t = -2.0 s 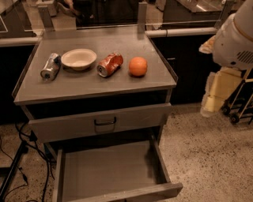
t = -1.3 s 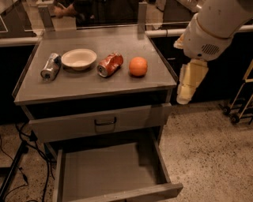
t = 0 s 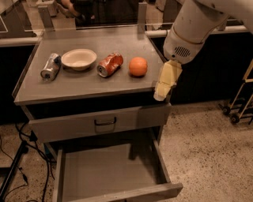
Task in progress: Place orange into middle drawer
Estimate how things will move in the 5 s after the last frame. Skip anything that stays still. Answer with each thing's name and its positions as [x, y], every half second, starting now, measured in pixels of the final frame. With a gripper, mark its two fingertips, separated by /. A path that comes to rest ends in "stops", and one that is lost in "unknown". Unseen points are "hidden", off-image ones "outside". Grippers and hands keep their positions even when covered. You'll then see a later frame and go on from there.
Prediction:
robot gripper: [159, 98]/[166, 47] [159, 100]/[166, 49] [154, 89]/[161, 42] [149, 77]/[156, 35] [145, 77]/[153, 36] [135, 75]/[144, 37] [130, 73]/[140, 37] [132, 72]/[142, 39] [132, 72]/[142, 42] [129, 73]/[140, 45] [126, 75]/[138, 48]

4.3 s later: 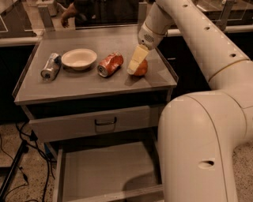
orange: [138, 66] [138, 66] [138, 66] [138, 68] [138, 68] [140, 67] [147, 64] [152, 67] [155, 73] [154, 80] [152, 86]
robot gripper: [130, 73]/[140, 44] [127, 75]/[139, 47] [125, 77]/[138, 50] [126, 74]/[139, 59] [127, 73]/[139, 62] [130, 72]/[142, 61] [135, 68]/[148, 58] [139, 70]/[154, 60] [140, 76]/[157, 66] [138, 83]/[155, 72] [137, 90]/[154, 78]

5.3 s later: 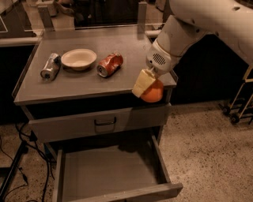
orange: [151, 91] [146, 98] [139, 109] [132, 120] [124, 132] [125, 140] [127, 146] [124, 146] [115, 146] [114, 148] [112, 155]
robot gripper: [136, 95]/[153, 82] [131, 102]/[148, 90] [124, 113]/[141, 101] [117, 124]/[133, 113] [109, 136]/[126, 125] [111, 143]/[127, 133] [113, 148]/[128, 139] [110, 149]/[125, 139] [102, 148]/[117, 139] [102, 150]/[116, 141] [101, 156]/[114, 149]

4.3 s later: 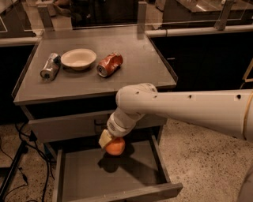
orange: [115, 146] [113, 153] [112, 157] [113, 160] [115, 165] [117, 170] [113, 169] [108, 167] [108, 170] [108, 172] [108, 172]
robot gripper: [102, 148]/[117, 139] [101, 154]/[115, 146] [101, 157]/[115, 151] [102, 159]/[115, 153] [105, 164]/[118, 159] [107, 168]/[120, 164] [103, 167]/[116, 163] [99, 166]/[111, 161] [99, 169]/[111, 164] [99, 171]/[111, 166] [99, 171]/[111, 166]

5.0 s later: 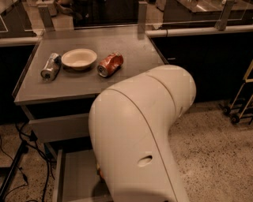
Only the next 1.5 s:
robot gripper: [99, 171]/[111, 166] [99, 173]/[112, 164] [98, 174]/[113, 162] [98, 174]/[113, 161]

